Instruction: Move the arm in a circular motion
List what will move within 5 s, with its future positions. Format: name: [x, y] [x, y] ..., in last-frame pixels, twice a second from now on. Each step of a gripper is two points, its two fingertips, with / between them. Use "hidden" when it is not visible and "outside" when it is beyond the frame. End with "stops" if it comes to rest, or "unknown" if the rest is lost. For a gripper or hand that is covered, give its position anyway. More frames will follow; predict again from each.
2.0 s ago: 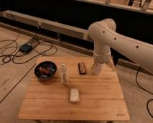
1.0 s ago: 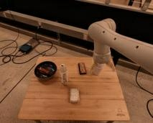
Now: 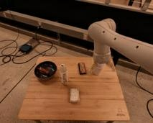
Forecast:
robot's right gripper: [111, 74]/[90, 76] [111, 72]/[91, 75] [109, 69]/[90, 71] [109, 69]/[90, 71] [109, 69]/[90, 71] [109, 68]/[90, 70] [108, 62]/[92, 68] [105, 60]/[90, 67] [91, 61]/[79, 71] [85, 66]/[74, 78] [85, 75]/[75, 89]

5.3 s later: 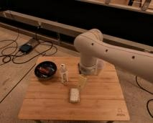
robot's right gripper: [93, 78]/[82, 93] [107, 71]/[95, 82] [101, 61]/[89, 70] [87, 60]/[76, 70] [76, 69]/[68, 83] [78, 80]/[73, 97] [98, 76]/[90, 91] [102, 64]/[92, 75] [88, 58]/[78, 69] [71, 66]/[64, 80] [72, 80]/[68, 99]

